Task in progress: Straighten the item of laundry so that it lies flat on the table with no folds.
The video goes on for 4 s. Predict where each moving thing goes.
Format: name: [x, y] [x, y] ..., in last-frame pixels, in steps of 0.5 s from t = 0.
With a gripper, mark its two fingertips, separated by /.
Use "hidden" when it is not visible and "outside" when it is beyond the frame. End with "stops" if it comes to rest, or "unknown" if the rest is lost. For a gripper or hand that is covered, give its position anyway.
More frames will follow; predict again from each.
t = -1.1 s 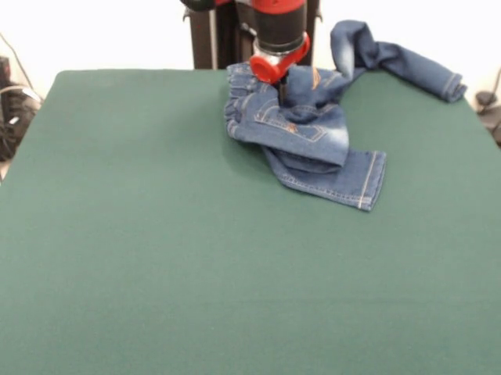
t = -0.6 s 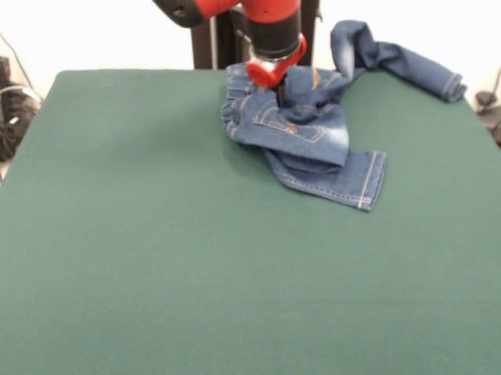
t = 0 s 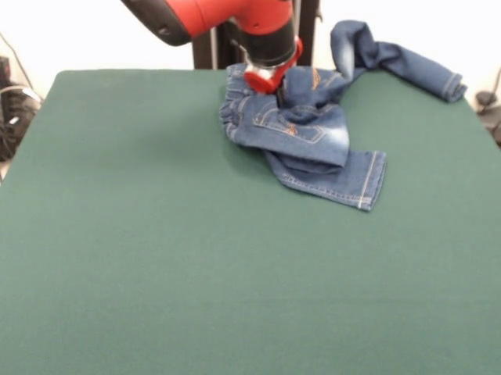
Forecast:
blue denim jeans: [321, 116] [321, 117] [321, 118] [319, 122] [317, 134] [315, 145] [315, 152] [315, 159] [316, 168]
gripper: [285, 100]/[285, 100] [285, 103]/[285, 103] [284, 106]/[284, 106] [282, 112]/[282, 112] [273, 135]/[273, 135] [269, 149]/[269, 149] [268, 156]/[268, 156] [269, 168]/[269, 168] [270, 176]/[270, 176]

